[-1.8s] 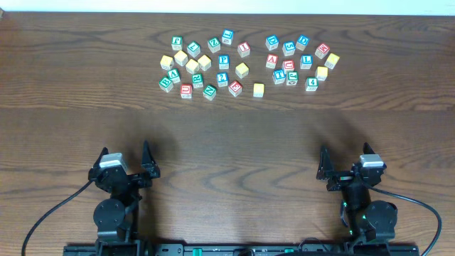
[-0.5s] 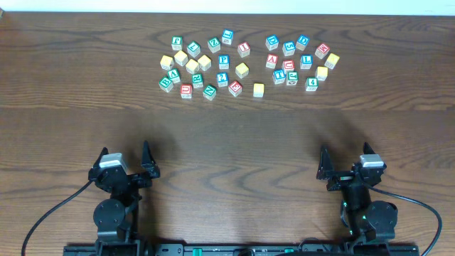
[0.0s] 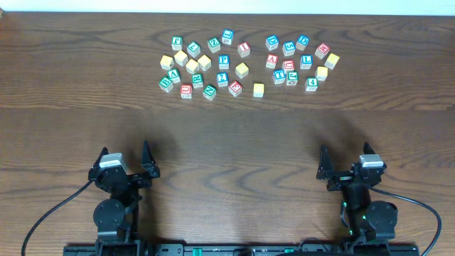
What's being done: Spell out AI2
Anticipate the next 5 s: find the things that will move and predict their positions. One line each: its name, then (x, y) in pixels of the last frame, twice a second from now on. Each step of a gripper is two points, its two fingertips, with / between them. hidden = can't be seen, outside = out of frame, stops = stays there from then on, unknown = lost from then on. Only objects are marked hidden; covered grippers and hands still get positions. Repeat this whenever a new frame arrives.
robot's left gripper: (110, 144)/(149, 140) (109, 143)/(148, 139) (107, 139)/(147, 135) (102, 120)/(143, 116) (98, 99)/(140, 95) (97, 91)/(140, 86) (104, 65)/(146, 62) (109, 59)/(150, 57) stops
robot's right gripper: (325, 145)/(363, 142) (326, 143)/(366, 139) (330, 140)/(371, 137) (335, 127)/(378, 123) (335, 105)/(380, 100) (323, 90)/(365, 81) (313, 62)/(351, 53) (301, 50)/(335, 44) (275, 48)/(305, 42) (256, 22)/(283, 19) (257, 42)/(275, 41)

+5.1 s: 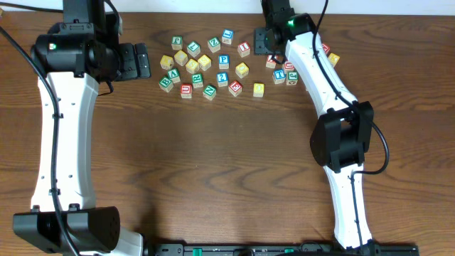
red letter A block: (272, 61) (272, 61) hidden hidden hidden hidden (284, 99) (270, 122) (261, 126) (254, 131) (255, 134)
robot's right gripper: (259, 44)/(277, 44) (265, 55)/(278, 57) (267, 56)/(279, 58) (269, 58)/(278, 60) (270, 59)/(275, 59) (279, 53)/(286, 53) (278, 98)/(285, 98) (264, 121)/(270, 120) (258, 124)/(264, 123) (251, 131)/(257, 130) (250, 135)/(262, 133)

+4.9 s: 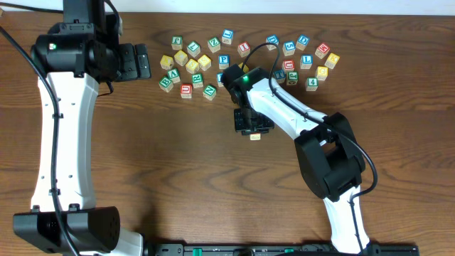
red letter A block: (255, 133) (255, 134) (255, 134) (254, 133) (248, 128) (239, 124) (238, 128) stops
robot's right gripper: (251, 133)/(260, 132) (250, 135)/(264, 134) (251, 131)/(263, 130) (253, 135)/(260, 135) (243, 123)/(249, 123) (234, 125)/(240, 126) (232, 127)/(243, 128) (230, 122)/(245, 121) (233, 79)/(253, 78) (230, 49)/(253, 45) (238, 48)/(260, 45)

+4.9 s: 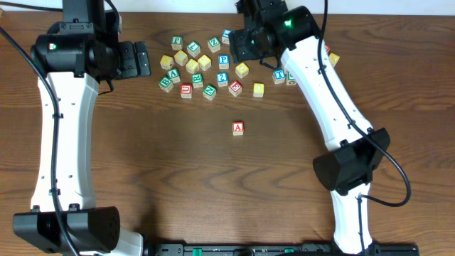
red letter I block: hidden (244, 49) (244, 49) (244, 49) (244, 49) hidden hidden hidden hidden (270, 81) (268, 102)
robot's right gripper: (233, 50)/(256, 46) (255, 43)/(276, 43) (254, 42)/(274, 43) (250, 38)/(270, 39) (237, 30)/(256, 25) (236, 51)/(253, 46) (238, 46)/(250, 41) (241, 45)/(247, 43) (243, 45)/(249, 43) (259, 48)/(266, 46) (263, 105)/(270, 104)

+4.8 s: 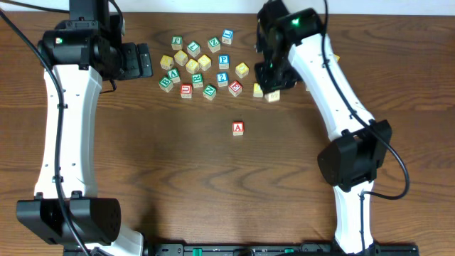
red letter I block: (272, 94) (262, 113) (257, 120) (255, 126) (255, 131) stops
robot's right gripper: (266, 93)/(273, 91) (257, 112)/(263, 110) (251, 118)/(258, 117) (249, 121)/(260, 120) (249, 123)/(260, 122) (267, 121)/(270, 120) (244, 103)/(249, 102) (222, 77)/(236, 74) (217, 75)/(229, 72) (218, 77)/(226, 75) (220, 76)/(226, 75)

